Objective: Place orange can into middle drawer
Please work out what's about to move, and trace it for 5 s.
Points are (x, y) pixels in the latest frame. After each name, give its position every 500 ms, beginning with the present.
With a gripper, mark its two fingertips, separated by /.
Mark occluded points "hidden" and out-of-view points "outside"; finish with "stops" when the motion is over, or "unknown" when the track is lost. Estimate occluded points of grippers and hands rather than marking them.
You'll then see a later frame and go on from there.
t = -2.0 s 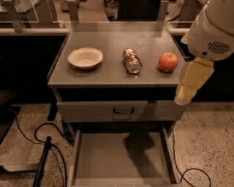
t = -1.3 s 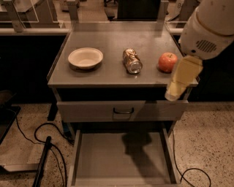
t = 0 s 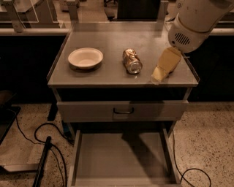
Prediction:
robot gripper: (155, 82)/(177, 39) (149, 77)/(176, 39) (143, 73)/(175, 40) (136, 70)/(171, 40) (126, 70)/(163, 42) (119, 68)/(158, 43) (119, 64)/(159, 41) (119, 61)/(158, 41) (118, 63)/(158, 43) (115, 66)/(154, 46) (113, 68)/(150, 49)

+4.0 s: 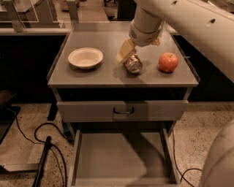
orange can: (132, 61) (132, 61) (132, 61) (132, 61) (133, 60) (135, 60) (135, 60) (135, 60) (135, 60) (137, 59) (139, 60)
robot gripper: (118, 63)/(158, 43) (115, 66)/(154, 46) (113, 68)/(150, 49) (116, 70)/(152, 51) (122, 70)/(149, 55) (128, 69)/(144, 59) (129, 68)/(143, 60) (129, 68)/(143, 60) (130, 69)/(144, 60) (132, 69)/(144, 59) (135, 70)/(146, 60)

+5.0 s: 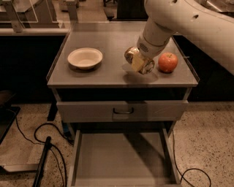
orange can: (139, 60) (141, 64) (146, 77) (150, 88) (151, 96) (142, 116) (138, 125) (134, 131) (131, 138) (129, 142) (127, 149)
robot gripper: (135, 70)/(146, 60) (137, 75)/(147, 63) (141, 88)/(151, 75) (145, 100)/(155, 85) (144, 108)/(156, 93) (135, 127)/(146, 113) (131, 135)/(142, 122) (127, 141)/(139, 128) (123, 146)/(136, 135) (122, 151)/(134, 140) (119, 156)/(132, 147)

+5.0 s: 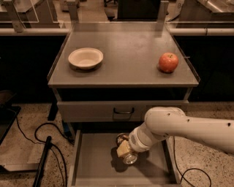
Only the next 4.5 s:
orange can: (127, 149) (126, 151) (124, 155) (121, 160) (120, 164) (119, 166) (118, 169) (117, 168) (117, 168) (118, 170)
robot gripper: (119, 156)/(132, 147) (119, 158)/(131, 149) (117, 161)/(130, 154) (114, 165)/(127, 161) (112, 168)/(126, 165) (111, 170)/(126, 168) (111, 172)/(125, 171) (109, 171)/(124, 170) (109, 171)/(124, 170) (108, 171)/(126, 172)

